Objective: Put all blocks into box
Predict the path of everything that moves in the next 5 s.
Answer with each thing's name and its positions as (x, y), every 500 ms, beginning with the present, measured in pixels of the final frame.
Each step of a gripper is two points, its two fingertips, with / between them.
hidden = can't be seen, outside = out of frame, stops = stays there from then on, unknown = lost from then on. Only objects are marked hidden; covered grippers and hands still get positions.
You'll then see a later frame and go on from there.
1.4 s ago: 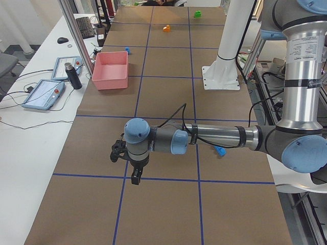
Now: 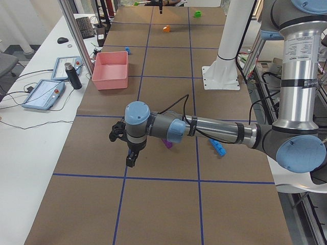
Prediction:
orange block: (167, 29) (167, 29) (167, 29) (167, 29) (166, 29) (164, 27) (157, 15) (148, 10) (141, 12) (134, 15) (128, 17)
robot's left gripper: (133, 165)/(141, 149) (132, 165)/(141, 149) (132, 163)/(140, 147) (131, 161)/(140, 146) (131, 160)/(140, 145) (134, 156)/(142, 141) (143, 152)/(149, 138) (151, 145)/(160, 133) (157, 142)/(167, 131) (162, 143)/(171, 133) (163, 145)/(172, 136)
robot's right gripper: (161, 14)/(161, 11) (162, 25)/(163, 21) (165, 29)/(166, 24) (166, 31)/(167, 27) (168, 32)/(168, 29) (165, 28)/(166, 26) (159, 18)/(159, 17) (150, 14)/(150, 13) (144, 14)/(144, 13) (136, 16)/(135, 15) (131, 20)/(131, 19)

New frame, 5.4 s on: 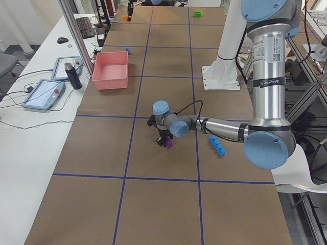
orange block: (126, 18) (120, 28) (114, 38) (111, 48) (112, 56) (113, 64) (114, 67) stops
purple block: (167, 142) (159, 125) (152, 108) (142, 92) (126, 78) (110, 63) (104, 59) (105, 62) (108, 66) (110, 70) (113, 74)
robot's left gripper: (164, 146)/(171, 139) (168, 138)/(171, 134) (160, 118)/(162, 114) (144, 95)/(147, 90) (129, 75)/(130, 70) (111, 62)/(112, 58) (107, 64)/(107, 60) (109, 67)/(109, 64) (110, 68)/(110, 65) (111, 69)/(111, 64) (113, 64)/(114, 55)
robot's right gripper: (129, 22)/(128, 21) (125, 28)/(124, 26) (118, 39)/(118, 37) (113, 52)/(113, 50) (113, 53)/(113, 48) (118, 44)/(119, 38) (123, 46)/(123, 40) (124, 50)/(124, 43) (126, 54)/(125, 47) (128, 55)/(127, 51) (124, 50)/(124, 48)

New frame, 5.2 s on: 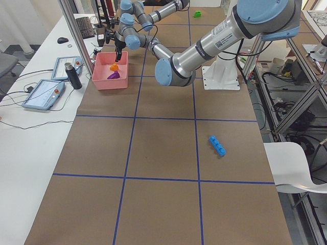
small blue block: hidden hidden (116, 46) (115, 52) (118, 58) (120, 63) stops
robot's left gripper: (116, 62)/(116, 53) (127, 69)/(130, 61) (142, 87)/(147, 79) (159, 106)/(166, 97) (175, 126)/(185, 118) (190, 135)/(199, 127) (203, 141)/(213, 132) (214, 141)/(223, 132) (214, 144)/(224, 135) (214, 145)/(223, 137) (213, 147)/(223, 138)
robot's right gripper: (123, 47)/(123, 45) (119, 42)/(119, 40) (116, 51)/(115, 49) (115, 56)/(115, 54) (115, 54)/(115, 48) (124, 41)/(125, 35) (139, 32)/(140, 24) (151, 27)/(151, 19) (158, 22)/(158, 14) (165, 18)/(164, 11) (168, 15)/(167, 8)

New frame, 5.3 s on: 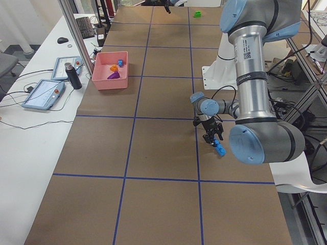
long blue block: (217, 146) (219, 143) (217, 135) (215, 126) (204, 119) (194, 112) (185, 105) (176, 93) (165, 83) (153, 74) (144, 68)
robot's left gripper: (214, 147)/(222, 139) (216, 144)/(219, 140) (216, 135)/(219, 131) (212, 128)/(215, 124) (202, 120)/(204, 117) (189, 109)/(191, 105) (182, 105)/(185, 102) (174, 94)/(176, 90) (163, 83)/(165, 79) (152, 76)/(154, 72) (139, 69)/(141, 65)
robot's right gripper: (170, 14)/(168, 8) (174, 11)/(172, 5) (180, 9)/(177, 3) (187, 10)/(184, 5) (192, 11)/(189, 7) (194, 13)/(192, 9) (195, 15)/(192, 11) (197, 15)/(195, 11) (198, 15)/(196, 11) stops

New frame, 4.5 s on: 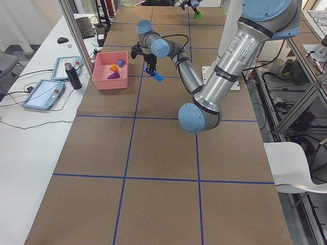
long blue block: (154, 75) (144, 68) (135, 62) (125, 57) (117, 57) (109, 57) (107, 67) (104, 75) stops
green block: (197, 14) (196, 12) (195, 11) (194, 9) hidden hidden hidden (135, 5) (125, 23) (118, 40) (115, 56)
robot's left gripper: (153, 76)/(154, 72) (140, 69)/(141, 65) (132, 63)/(133, 59) (125, 59)/(125, 55) (112, 55)/(111, 51) (111, 59)/(108, 55) (115, 67)/(109, 56) (110, 80)/(105, 68) (113, 100)/(110, 88) (122, 111)/(120, 99) (128, 122)/(127, 110)
robot's right gripper: (198, 15)/(197, 13) (198, 15)/(197, 13) (197, 15)/(196, 13) (193, 6)/(193, 5) outside outside outside (134, 11)/(134, 9) (122, 30)/(121, 28) (115, 47)/(115, 45) (113, 52)/(114, 48)

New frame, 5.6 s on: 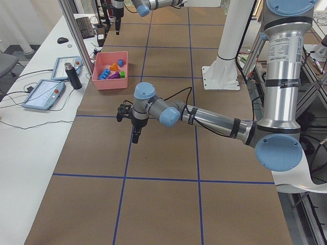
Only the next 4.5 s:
robot's left gripper: (134, 141)/(138, 128) (140, 163)/(148, 149) (147, 173)/(156, 158) (153, 180)/(161, 164) (153, 180)/(159, 163) (151, 179)/(157, 162) (150, 176)/(155, 158) (147, 174)/(152, 157) stops
robot's right gripper: (118, 37)/(119, 31) (130, 24)/(129, 18) (144, 13)/(142, 9) (152, 10)/(151, 6) (159, 9)/(158, 5) (162, 5)/(162, 2) (165, 5)/(165, 2) stops

